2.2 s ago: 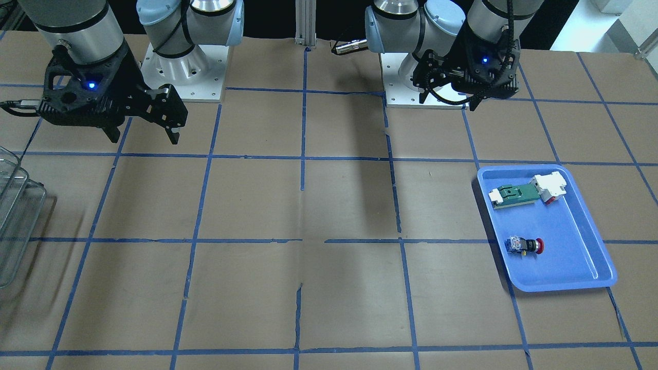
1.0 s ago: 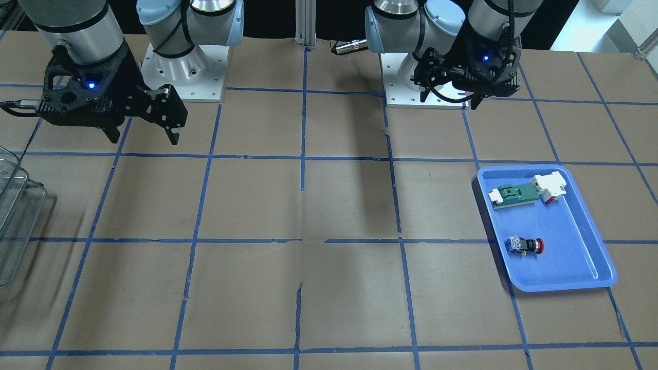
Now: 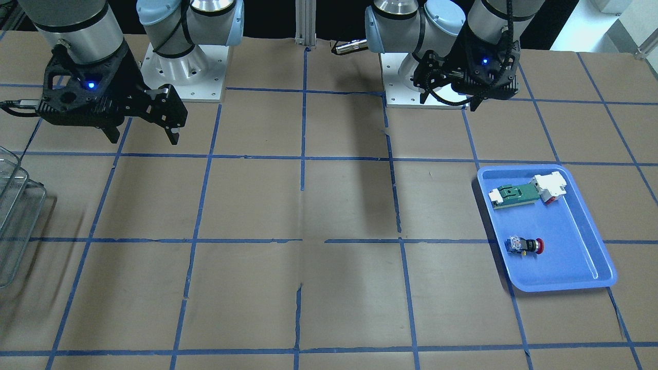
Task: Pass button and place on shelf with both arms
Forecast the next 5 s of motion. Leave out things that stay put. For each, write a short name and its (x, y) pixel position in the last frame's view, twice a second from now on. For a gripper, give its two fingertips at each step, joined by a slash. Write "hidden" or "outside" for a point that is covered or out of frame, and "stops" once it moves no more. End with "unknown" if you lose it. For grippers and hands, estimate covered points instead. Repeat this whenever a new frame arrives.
robot's left gripper: (469, 108)/(424, 102) (478, 113)/(433, 108) (543, 130)/(504, 138) (601, 155)/(583, 180) (608, 182)/(616, 214) (586, 210)/(605, 244) (567, 213)/(584, 247) (555, 219)/(571, 254) (544, 226)/(558, 260) (537, 232)/(549, 265) (531, 232)/(542, 264)

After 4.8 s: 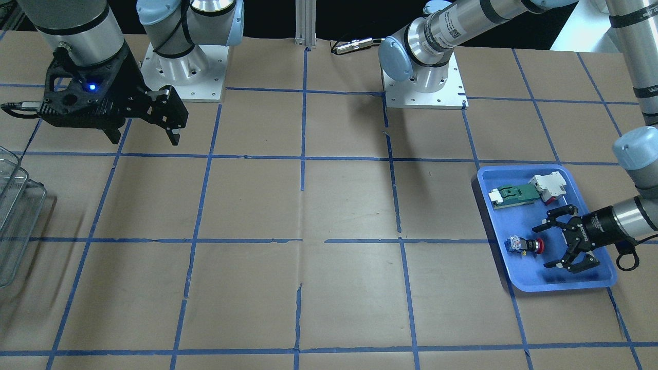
red-capped push button: (525, 246) (525, 244) (525, 242) (508, 236) (440, 218) (371, 199) (321, 187) (287, 180) (267, 171) (248, 162) (241, 158)
robot's left gripper: (533, 232)/(544, 265) (528, 235)/(536, 260) (527, 238)/(531, 252) (526, 235)/(530, 250) (481, 223)/(484, 241) (388, 195)/(390, 215) (316, 180)/(317, 200) (289, 171)/(291, 191) (267, 159)/(268, 178) (254, 156)/(255, 176) (251, 152)/(253, 172)
robot's right gripper: (176, 141)/(122, 139) (176, 141)/(123, 139) (176, 141)/(123, 139) (179, 140)/(125, 139) (187, 136)/(134, 139) (189, 119)/(134, 132) (188, 98)/(145, 130) (187, 99)/(164, 138) (209, 111)/(197, 153) (230, 128)/(224, 172) (233, 126)/(228, 171)

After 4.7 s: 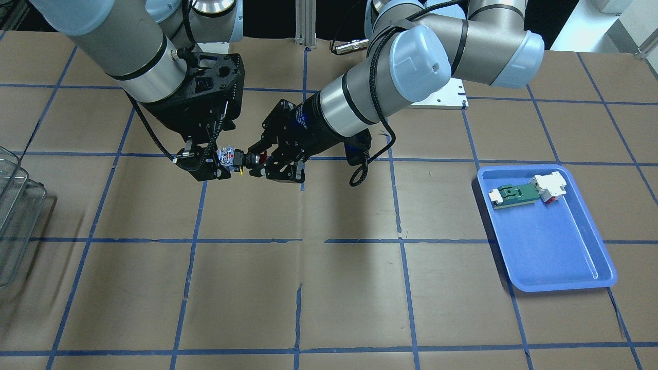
red-capped push button: (242, 159) (241, 157) (241, 155) (241, 153) (234, 158) (227, 163) hidden hidden hidden hidden hidden
robot's left gripper: (252, 154)/(254, 174) (251, 152)/(253, 171) (251, 151)/(252, 170) (250, 150)/(252, 169) (248, 145)/(249, 166) (250, 133)/(254, 172) (290, 148)/(299, 195) (389, 185)/(392, 225) (455, 168)/(440, 201) (478, 148)/(440, 160) (486, 135)/(442, 140)
robot's right gripper: (232, 129)/(227, 173) (234, 126)/(229, 170) (234, 137)/(233, 165) (232, 143)/(231, 162) (231, 145)/(231, 164) (227, 148)/(225, 167) (172, 168)/(166, 188) (53, 202)/(39, 222) outside outside outside

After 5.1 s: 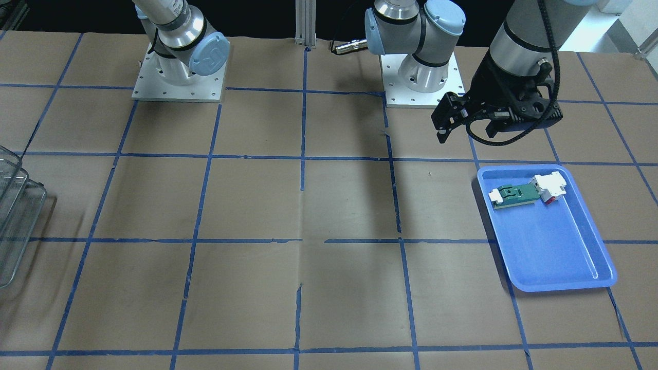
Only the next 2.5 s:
robot's left gripper: (487, 133)/(443, 137) (490, 118)/(444, 115) (484, 115)/(438, 109) stops
robot's right gripper: outside outside (64, 136)/(27, 174) (164, 130)/(118, 159) (166, 141)/(108, 155) (166, 144)/(110, 143)

